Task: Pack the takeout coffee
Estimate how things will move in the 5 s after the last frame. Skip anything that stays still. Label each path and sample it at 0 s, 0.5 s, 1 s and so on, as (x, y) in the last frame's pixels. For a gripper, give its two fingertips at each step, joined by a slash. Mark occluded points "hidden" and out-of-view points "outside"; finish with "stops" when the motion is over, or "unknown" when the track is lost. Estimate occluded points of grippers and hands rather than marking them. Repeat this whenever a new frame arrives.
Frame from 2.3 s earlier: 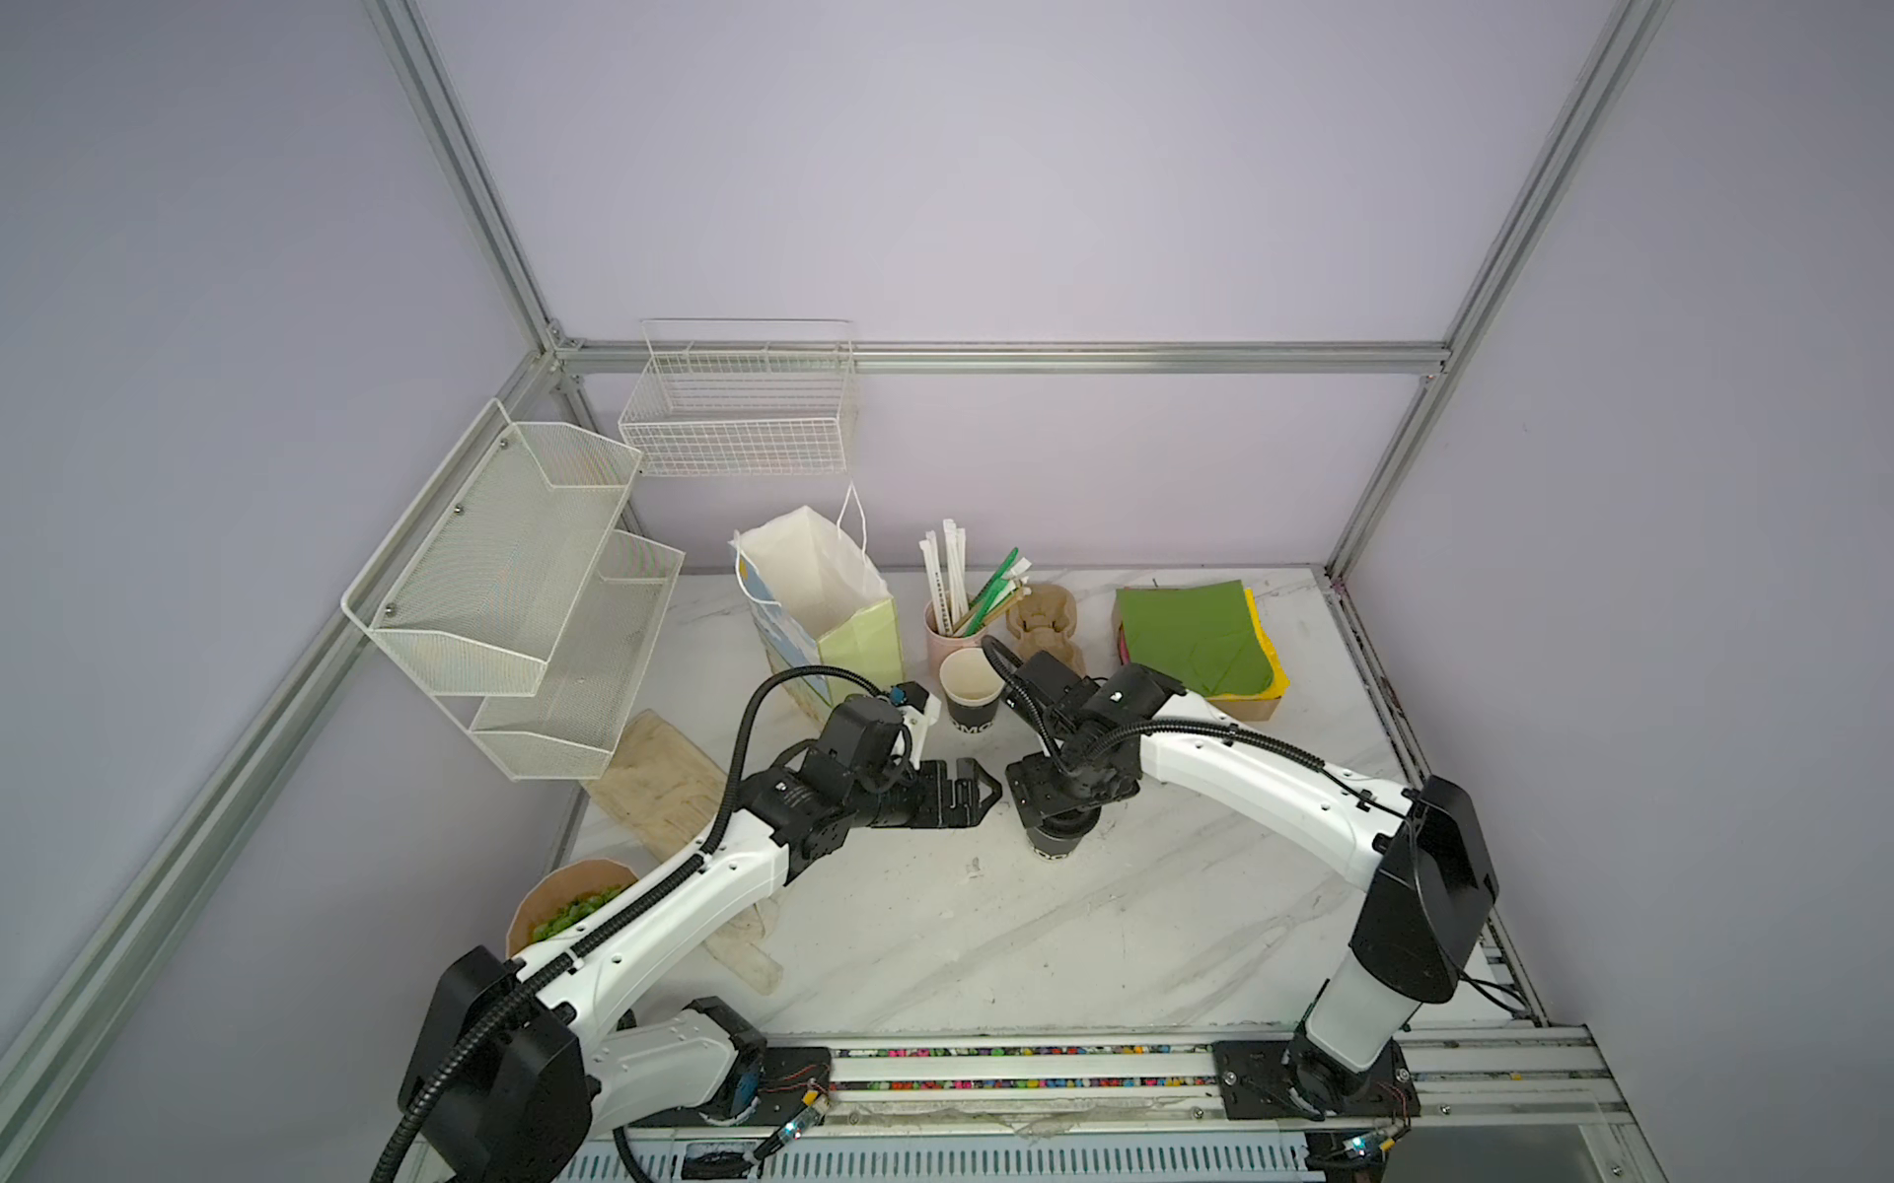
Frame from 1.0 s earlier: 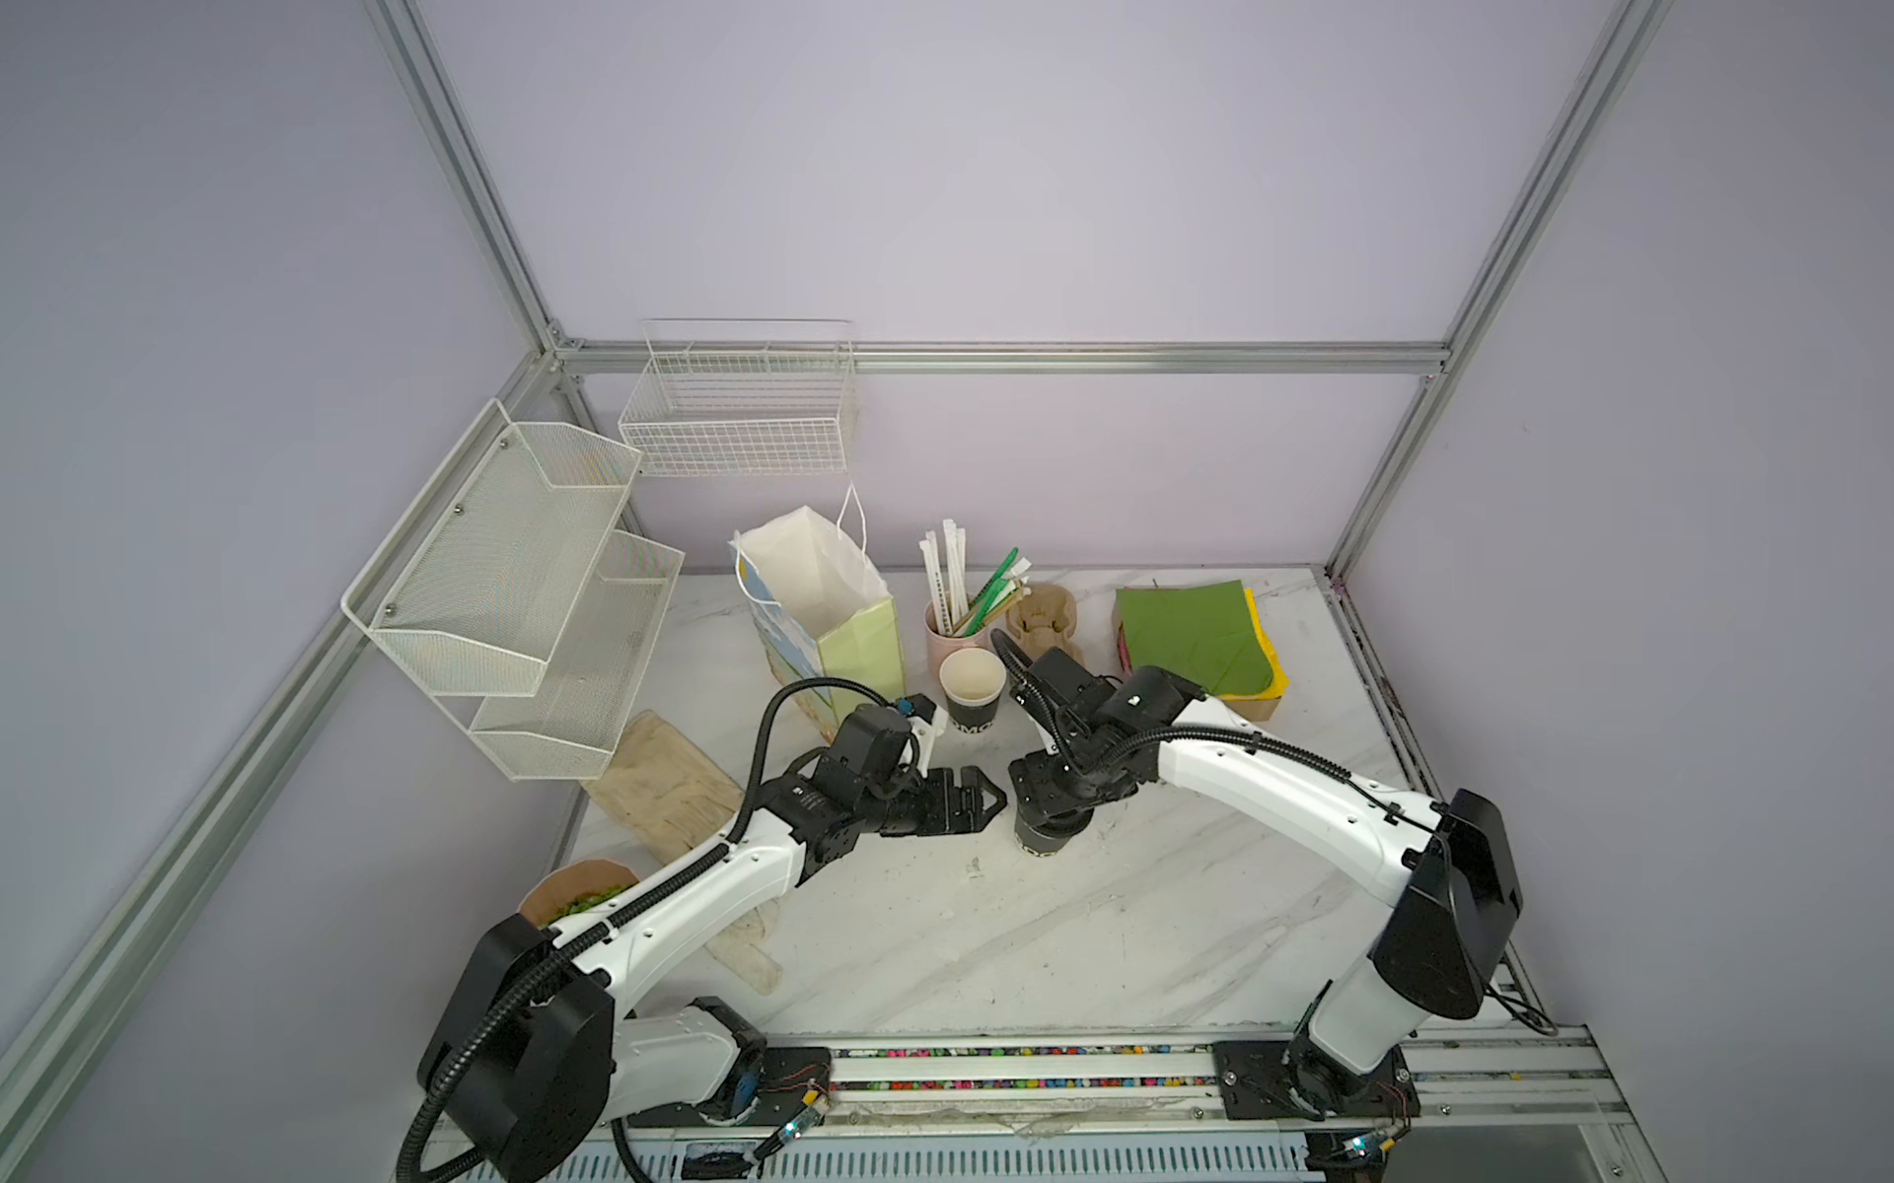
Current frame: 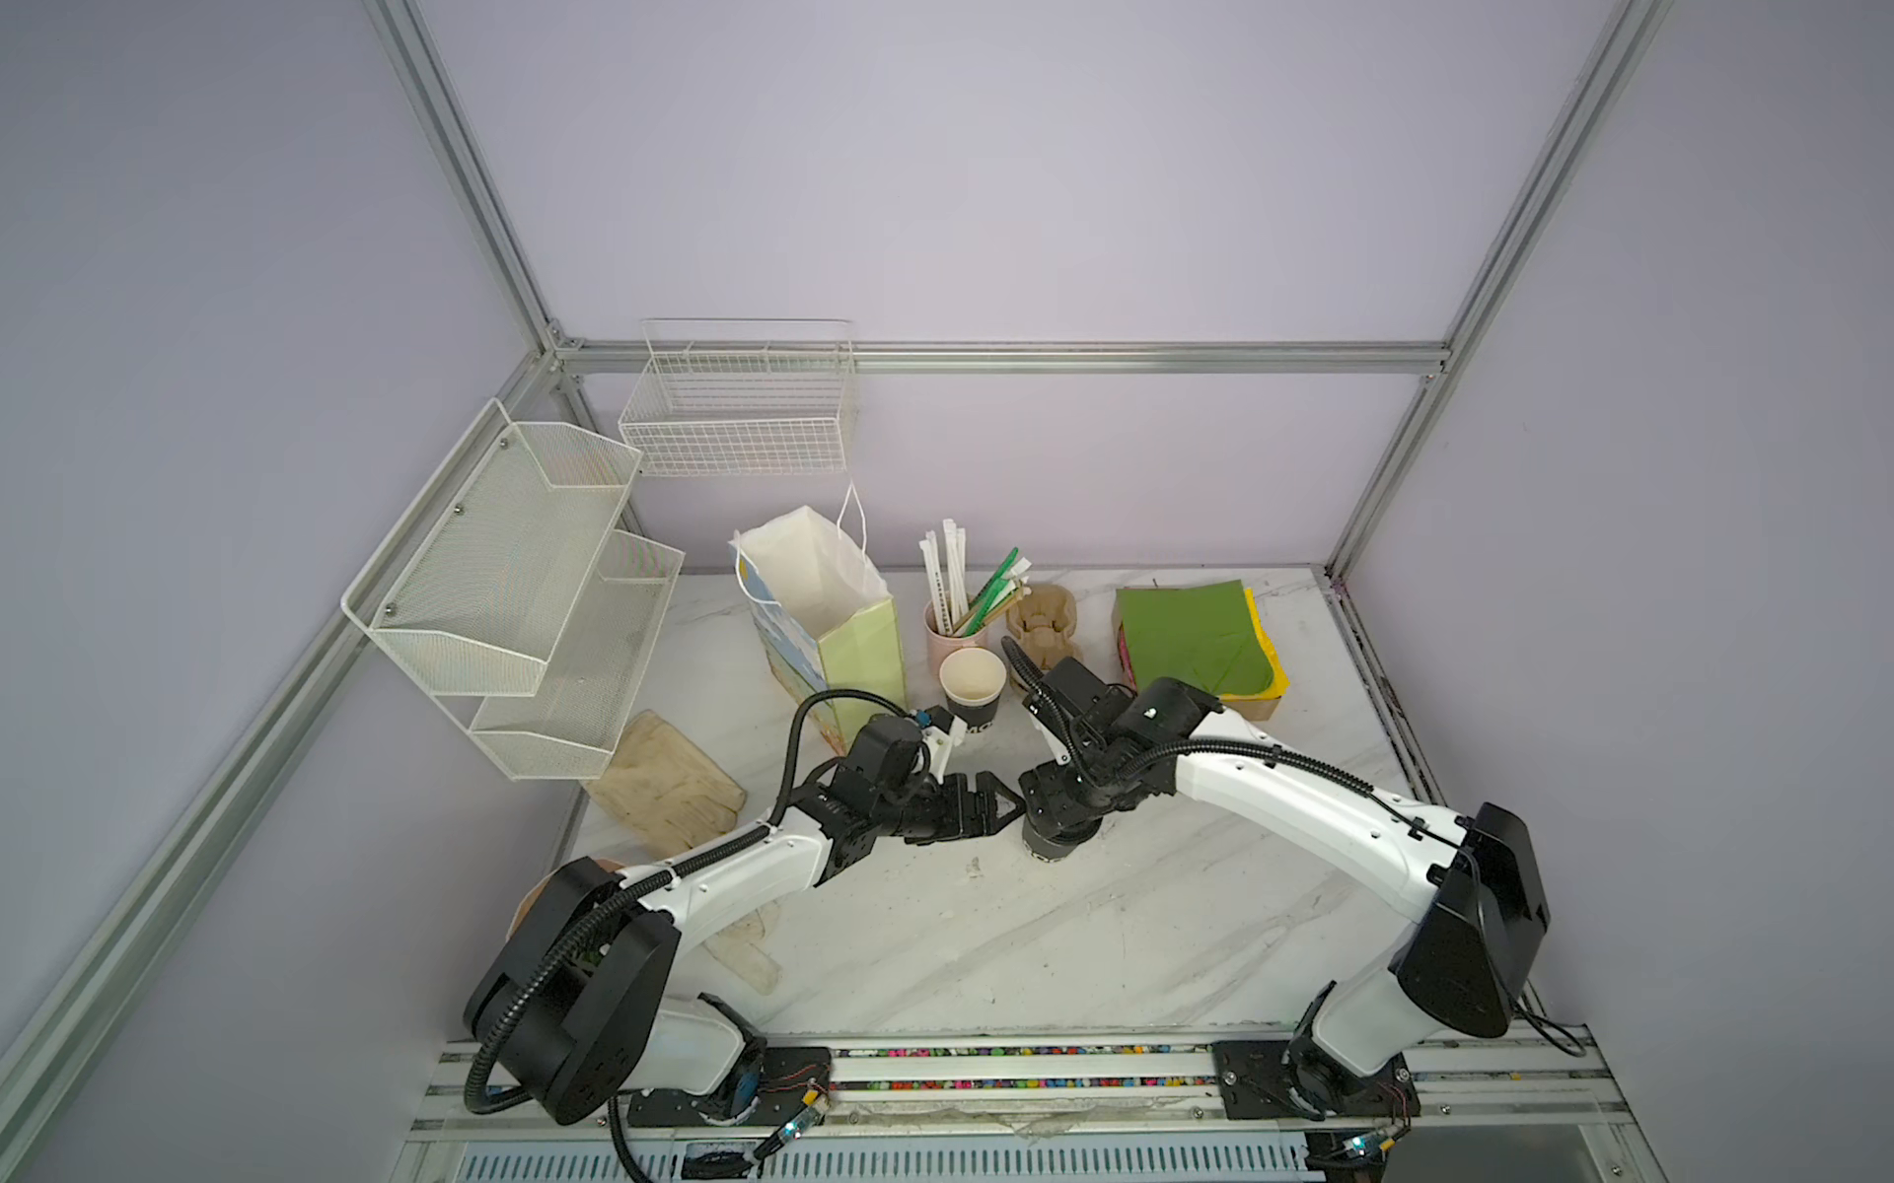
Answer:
robot's left gripper: (975, 817)/(1023, 807) (986, 826)/(1029, 813) (986, 832)/(1028, 818) (982, 841)/(1027, 827) (981, 840)/(1029, 826) (987, 831)/(1036, 818) (993, 819)/(1045, 809) (1000, 794)/(1068, 804) (993, 802)/(1057, 828) (999, 772)/(1066, 798) (1006, 778)/(1071, 804)
robot's right gripper: (1031, 817)/(1090, 795) (1033, 821)/(1091, 799) (1033, 823)/(1091, 800) (1031, 821)/(1089, 799) (1034, 820)/(1092, 800) (1041, 815)/(1099, 797) (1070, 778)/(1132, 770) (1117, 785)/(1176, 797) (1124, 796)/(1175, 818) (1130, 787)/(1175, 813) (1122, 798)/(1161, 824)

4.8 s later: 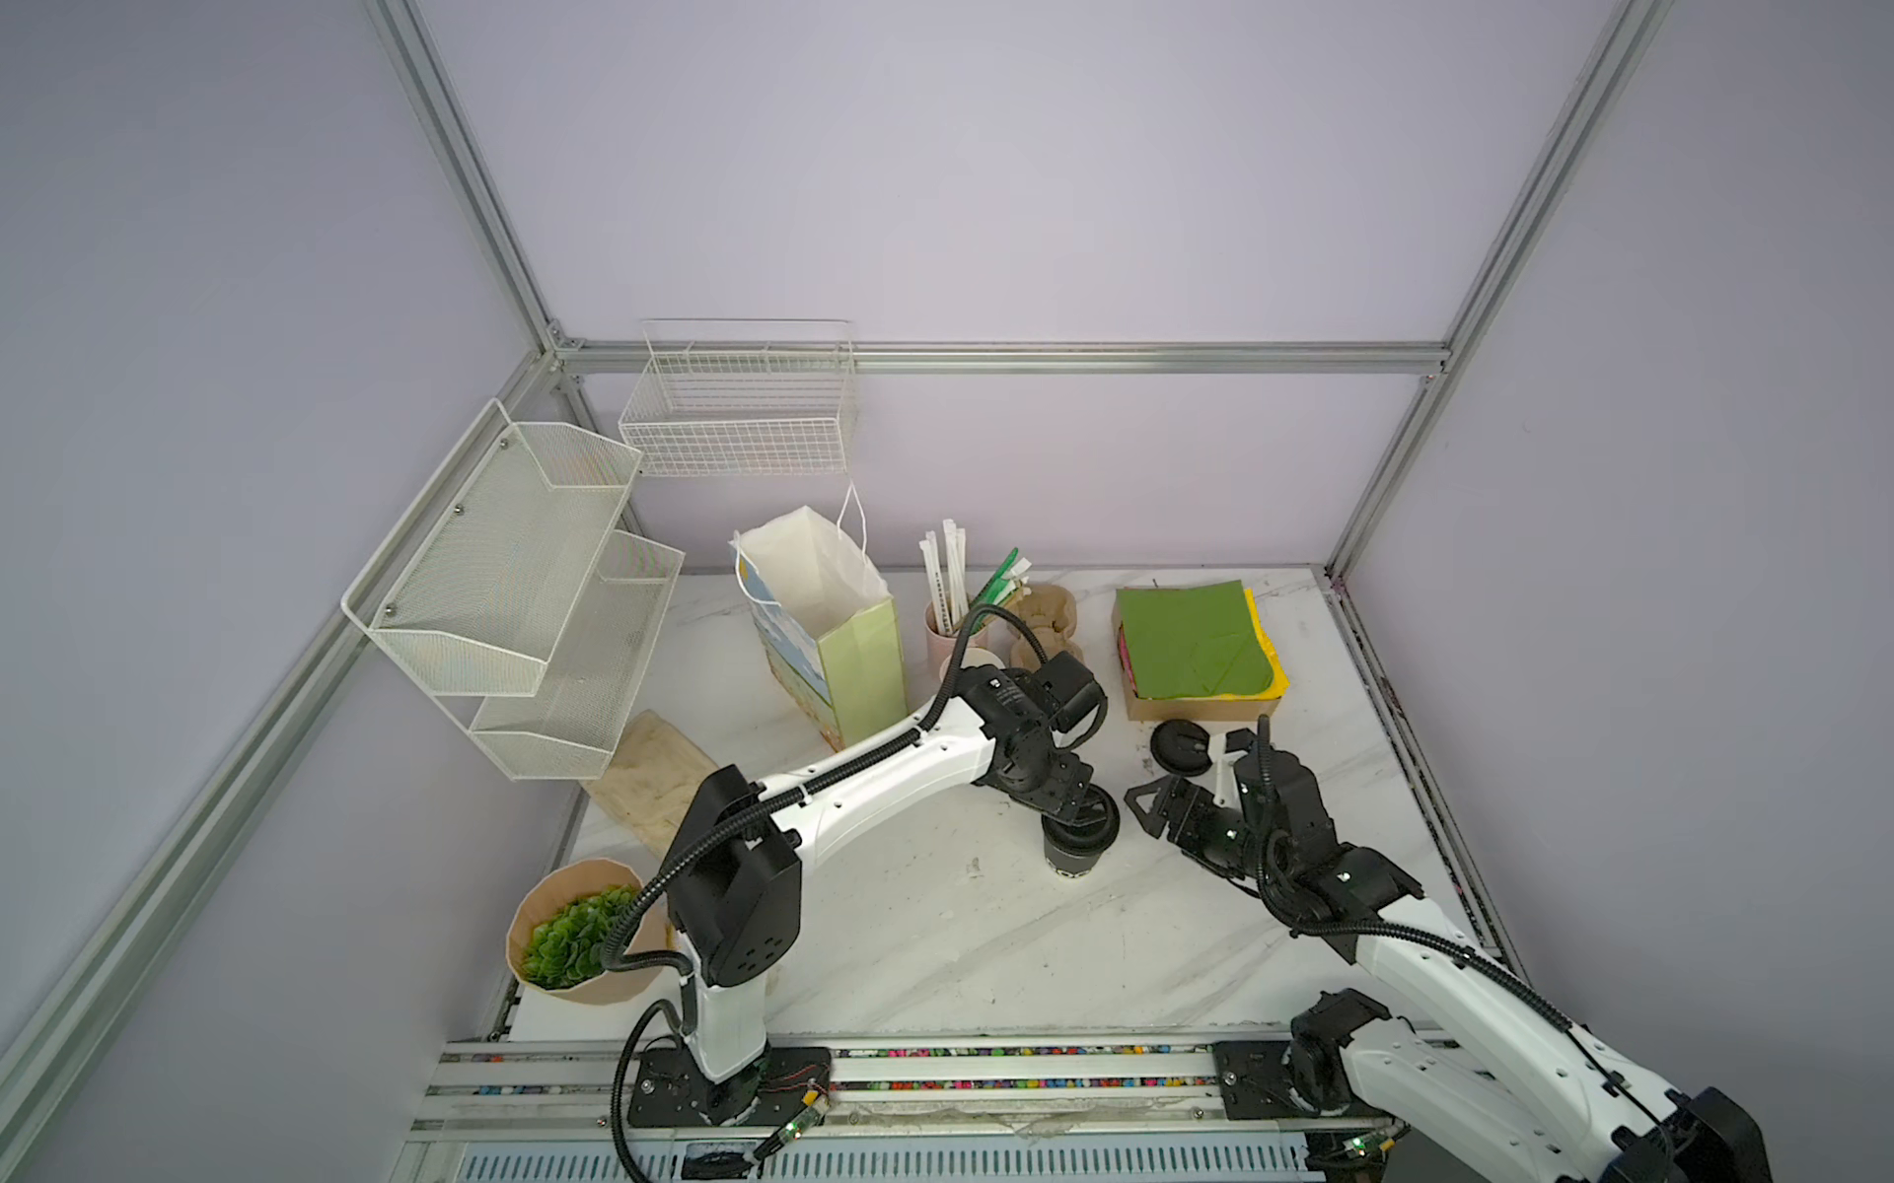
robot's left gripper: (1006, 778)/(1070, 805) (1008, 778)/(1071, 805) (1011, 781)/(1074, 808) (1012, 786)/(1075, 811) (1010, 789)/(1073, 812) (1010, 788)/(1074, 812) (1011, 788)/(1074, 812) (1011, 789)/(1075, 812) (1014, 790)/(1078, 812) (1010, 787)/(1076, 808) (1012, 742)/(1086, 760)

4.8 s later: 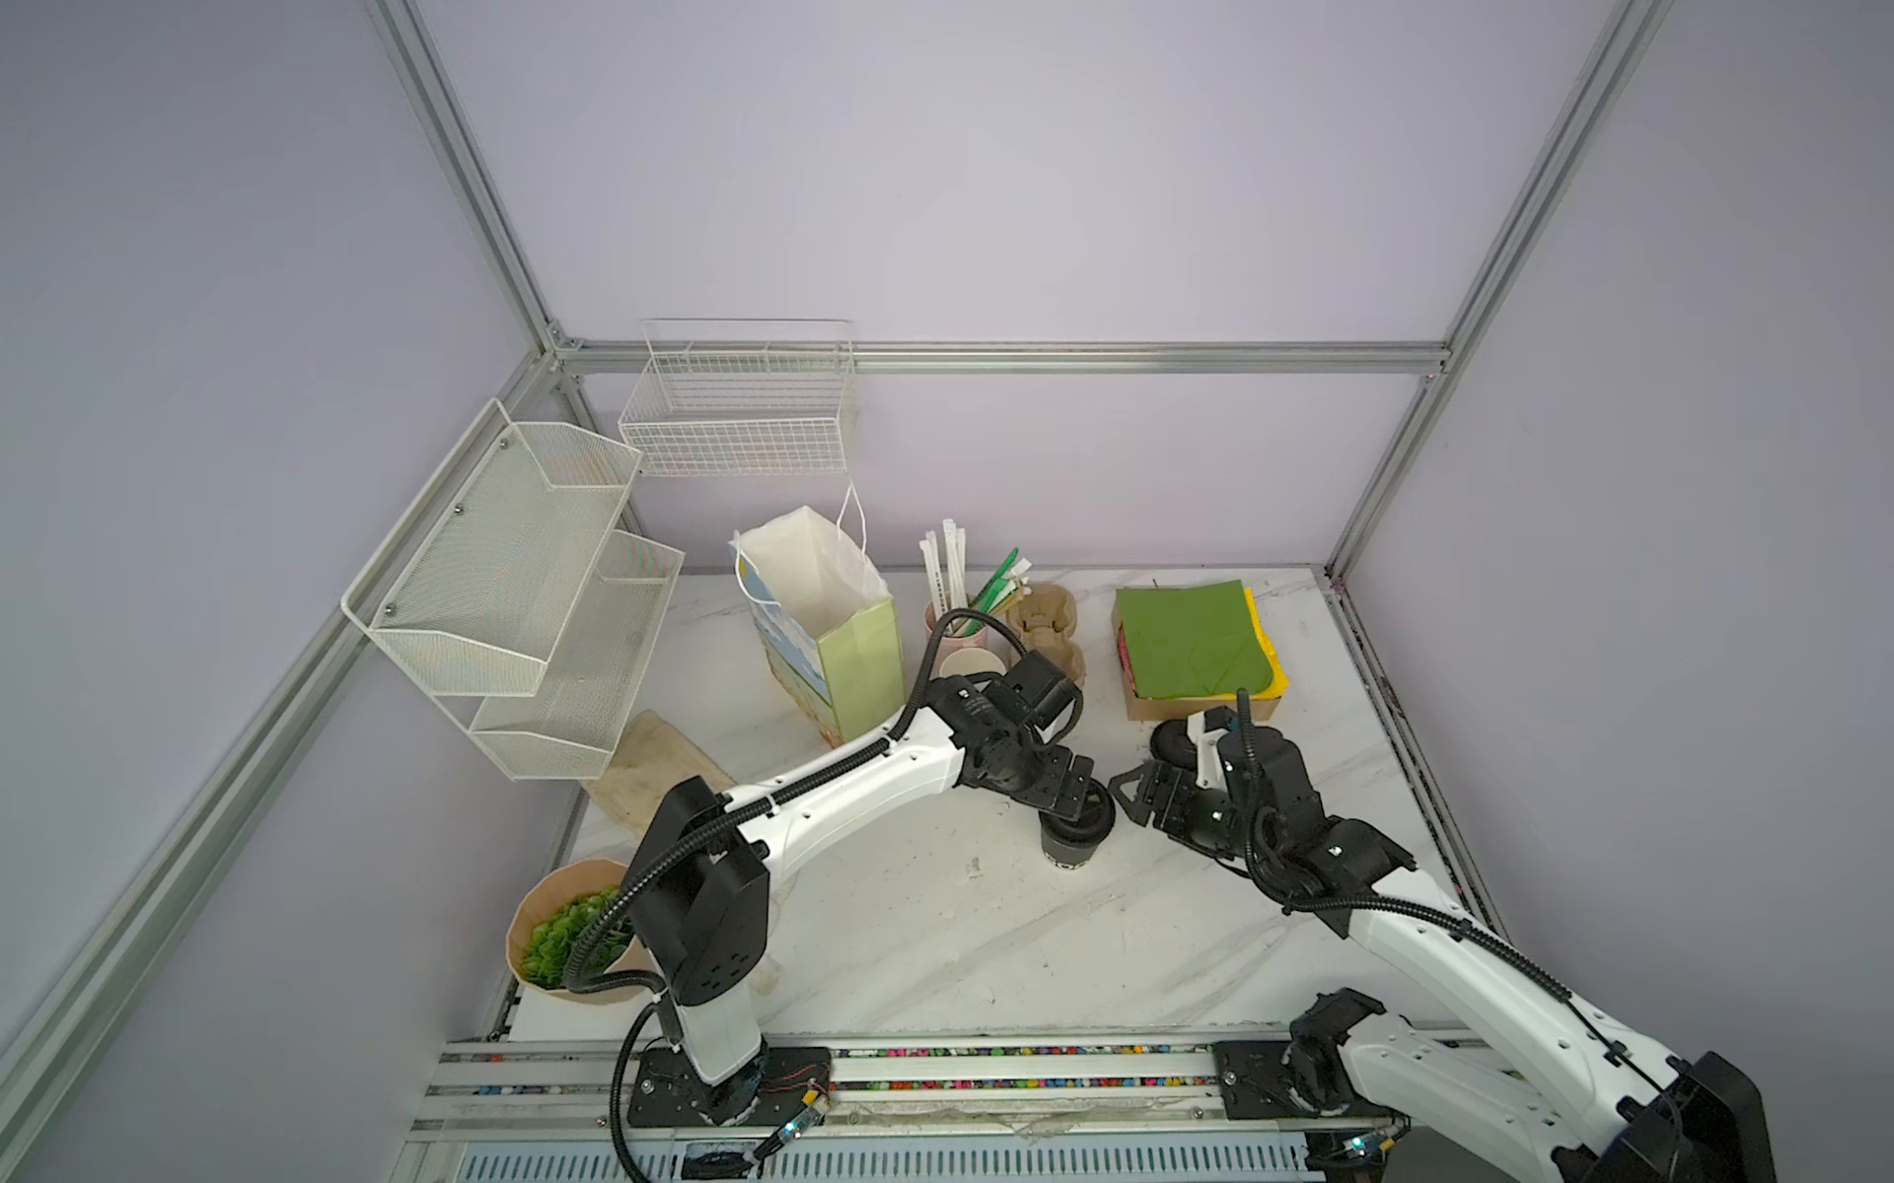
black lidded coffee cup: (1074, 819) (1074, 819) (1074, 819) (1071, 819) (1073, 819) (1077, 814) (1145, 787) (1238, 757) (1290, 740) (1278, 730) (1275, 728)
robot's left gripper: (1009, 775)/(1081, 797) (939, 674)/(1017, 682) (833, 706)/(914, 710) (820, 712)/(902, 718) stops
robot's right gripper: (1110, 786)/(1153, 807) (1103, 769)/(1158, 779) (1045, 813)/(1116, 802) (1044, 824)/(1110, 809) (1047, 823)/(1108, 810) (1053, 821)/(1110, 809) (1097, 788)/(1156, 789) (1248, 739)/(1310, 763) (1274, 706)/(1328, 733) (1260, 704)/(1313, 733) (1254, 676)/(1322, 715)

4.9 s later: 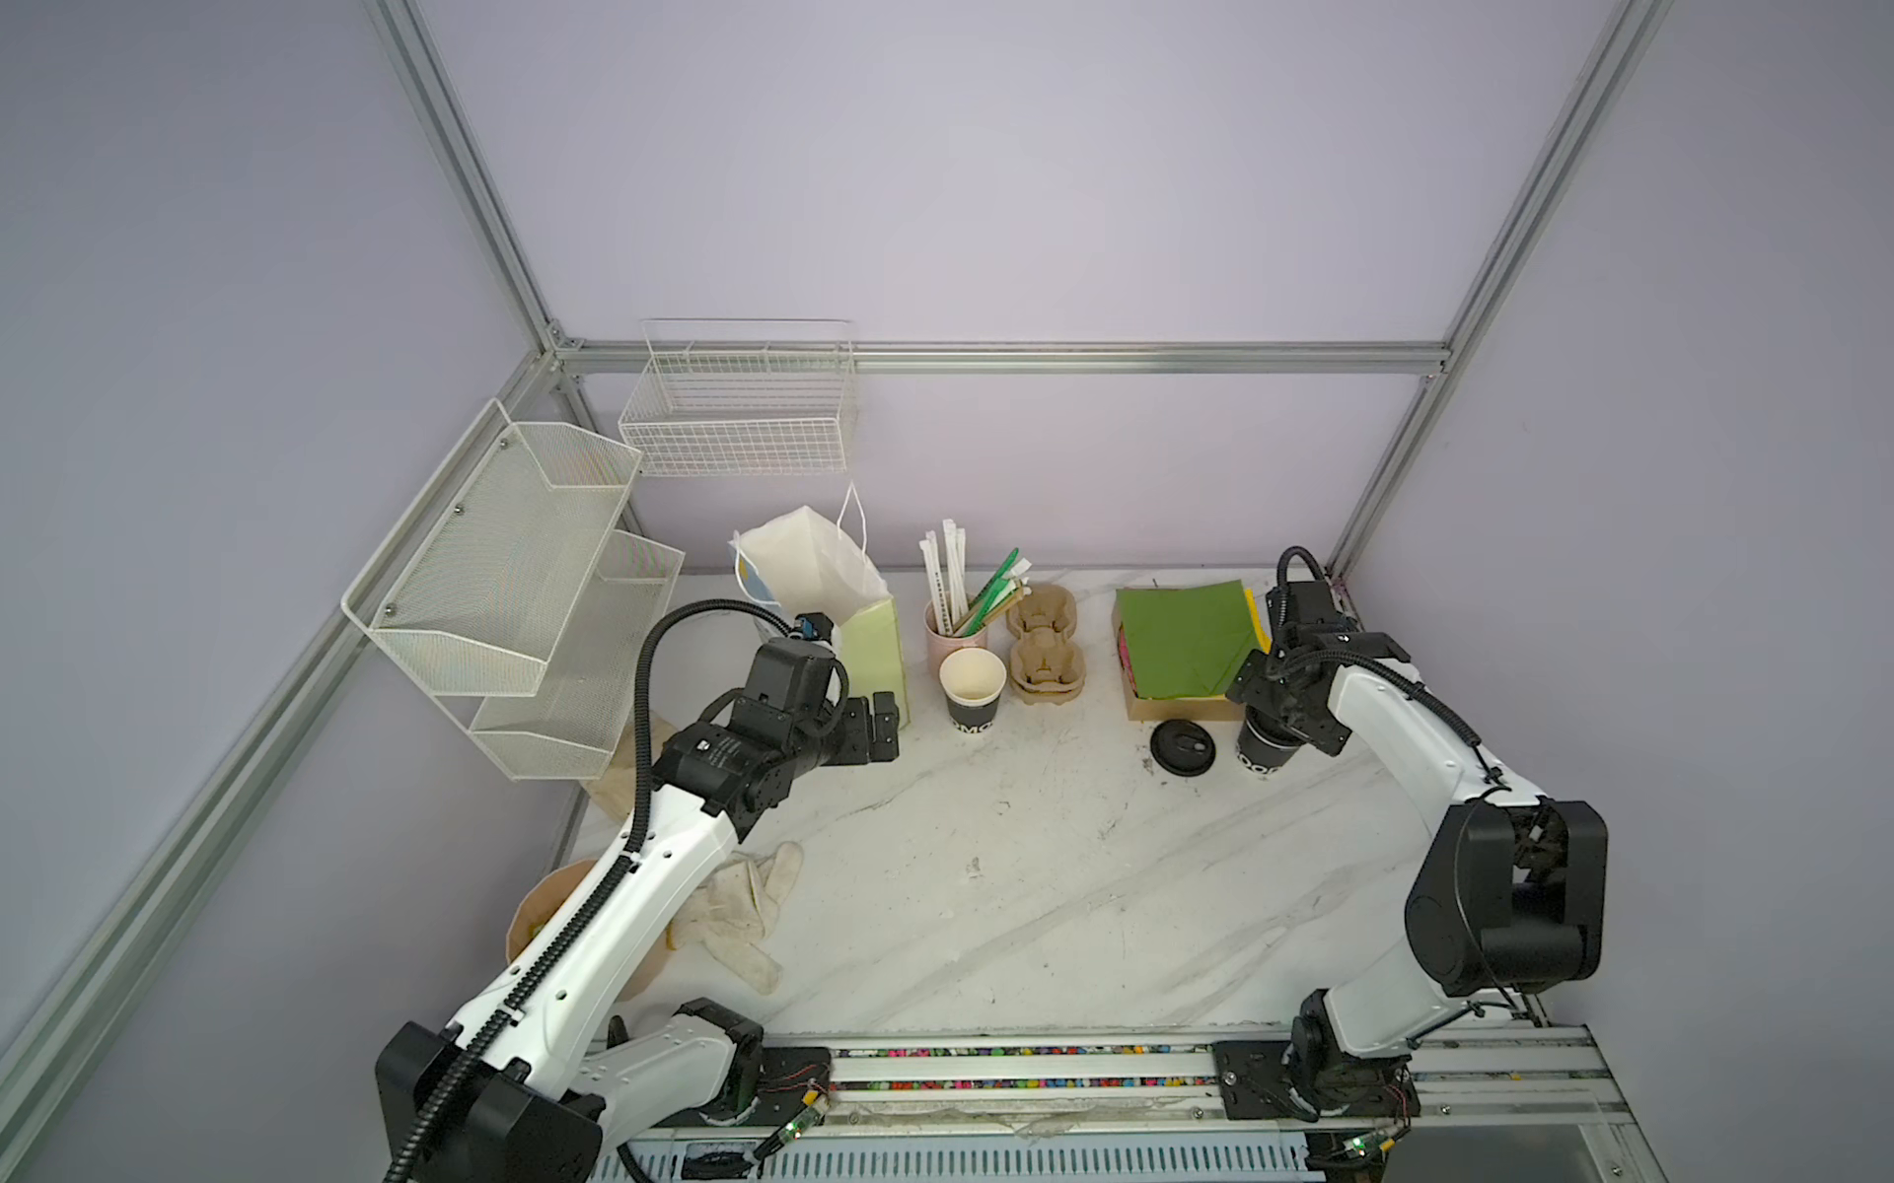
robot's left gripper: (817, 718)/(896, 715) (806, 697)/(887, 691) (731, 641)/(816, 615) (722, 618)/(802, 586) (725, 620)/(806, 588) (731, 636)/(811, 606) stops
robot's right gripper: (1252, 693)/(1319, 731) (1243, 608)/(1311, 648) (1062, 629)/(1133, 643) (1068, 646)/(1137, 656) (1066, 656)/(1111, 666) (1054, 659)/(1087, 673) (1059, 665)/(1082, 677) (1060, 663)/(1078, 672) (1059, 663)/(1073, 670) (1063, 658)/(1069, 661) (1063, 652)/(1065, 654)

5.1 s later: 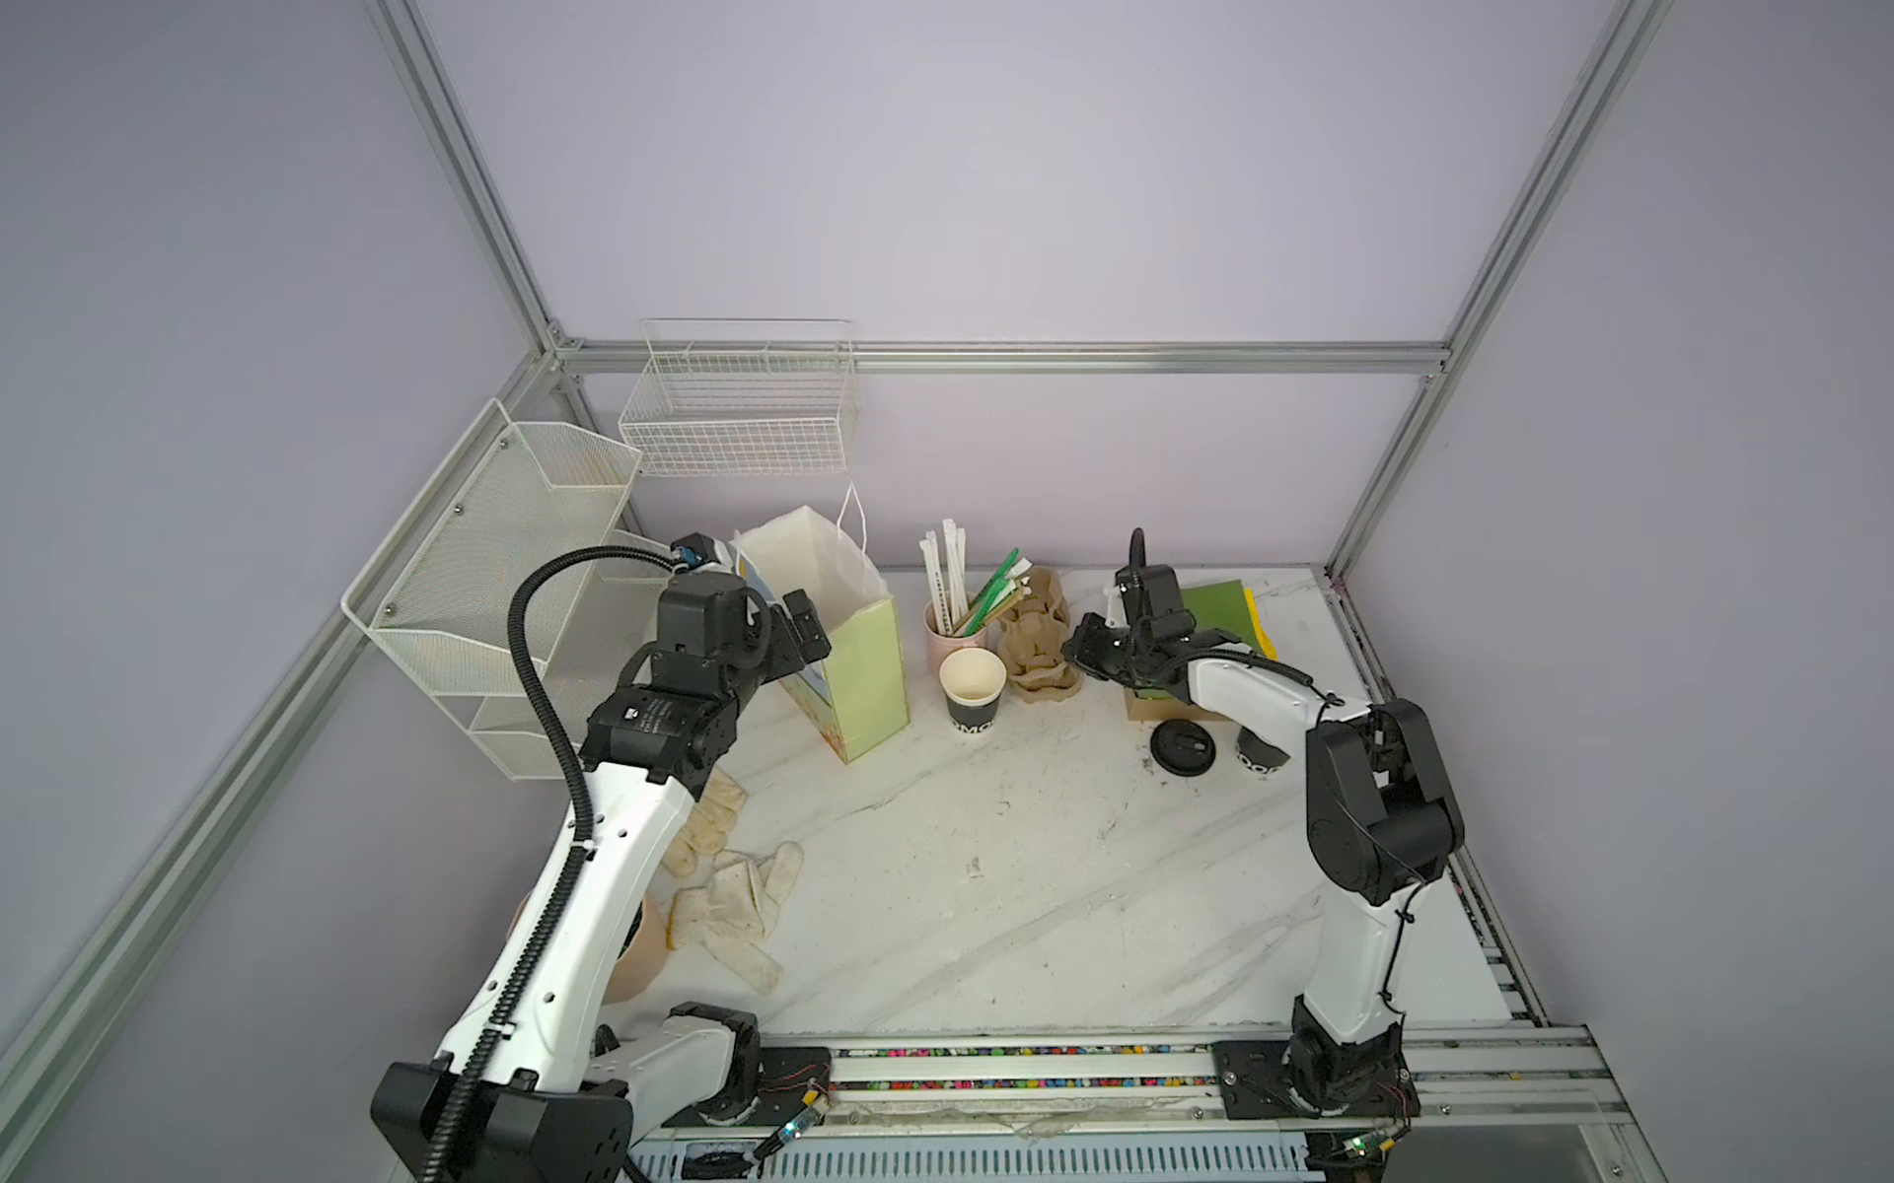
brown pulp cup carrier: (1030, 624) (1068, 624) (1101, 697) (1119, 781) (1130, 768) stops
green and white paper bag: (826, 633) (826, 633) (826, 633) (826, 633) (826, 633) (826, 633) (826, 633) (826, 633) (826, 636) (808, 626) (858, 664)
robot's left gripper: (732, 637)/(812, 608) (735, 643)/(814, 615) (738, 645)/(817, 617) (739, 648)/(818, 620) (739, 648)/(818, 620) (737, 656)/(816, 628) (733, 606)/(810, 577) (764, 624)/(806, 610) (780, 620)/(791, 616) (763, 619)/(765, 618) (768, 666)/(770, 665)
robot's right gripper: (1063, 648)/(1065, 649) (1102, 629)/(1104, 631) (1162, 774)/(1164, 776) (1155, 821)/(1157, 823) (1175, 802)/(1178, 804) (1177, 731)/(1233, 760) (1173, 726)/(1238, 755) (1184, 709)/(1251, 736) stops

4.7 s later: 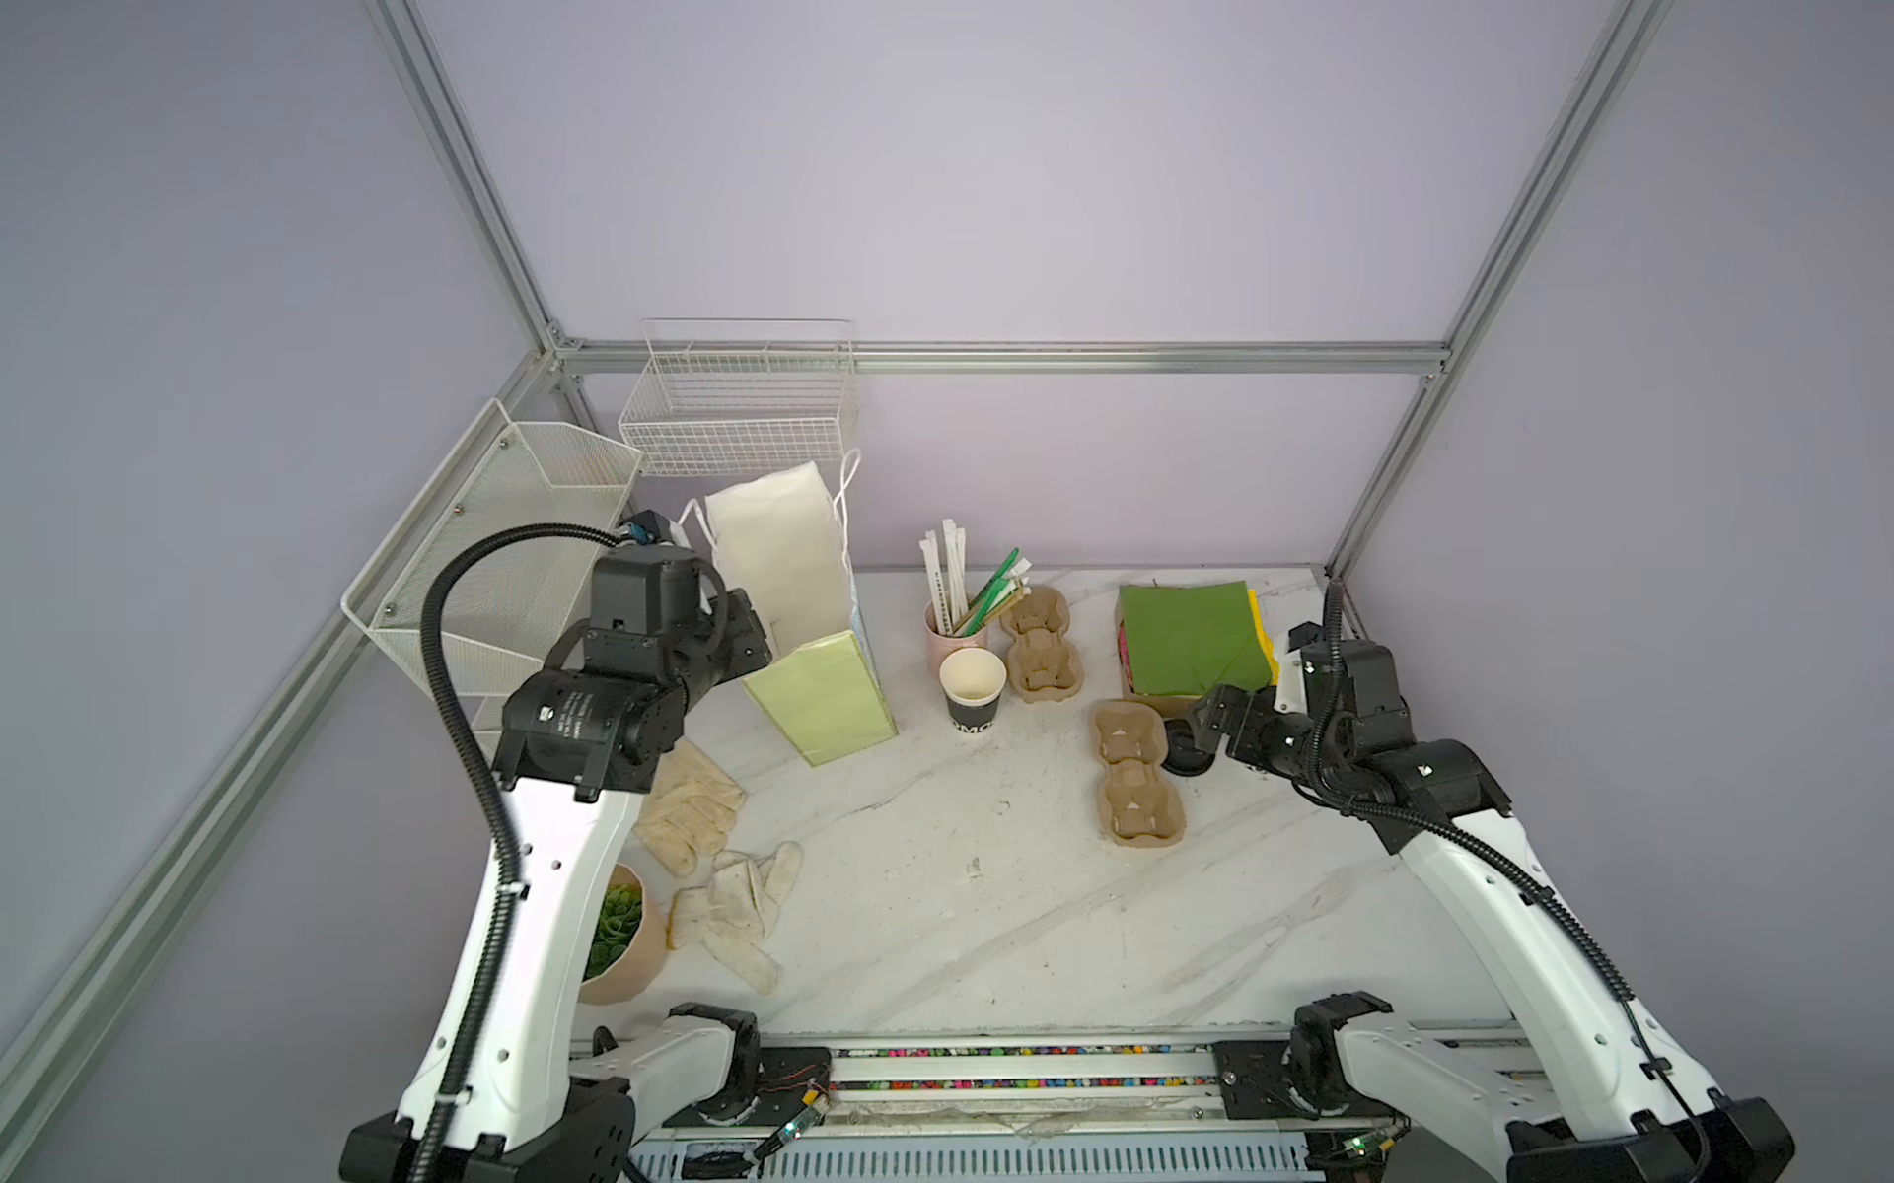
green and white paper bag: (796, 618) (900, 694) (975, 744) (999, 752) (1011, 753) (1022, 752) stops
robot's left gripper: (736, 621)/(738, 621) (834, 701)/(836, 700) (905, 729)/(907, 728) (932, 731)/(934, 730) (951, 734)/(953, 733) (965, 739)/(967, 738) (976, 735)/(978, 734) (980, 728)/(994, 721) (967, 708)/(997, 695) (921, 678)/(983, 670) (861, 731)/(931, 726)
robot's right gripper: (1189, 711)/(1259, 735) (1192, 713)/(1262, 735) (1153, 747)/(1227, 761) (1130, 775)/(1202, 786) (1109, 761)/(1180, 771) (1107, 772)/(1177, 777) (1100, 768)/(1167, 771) stops

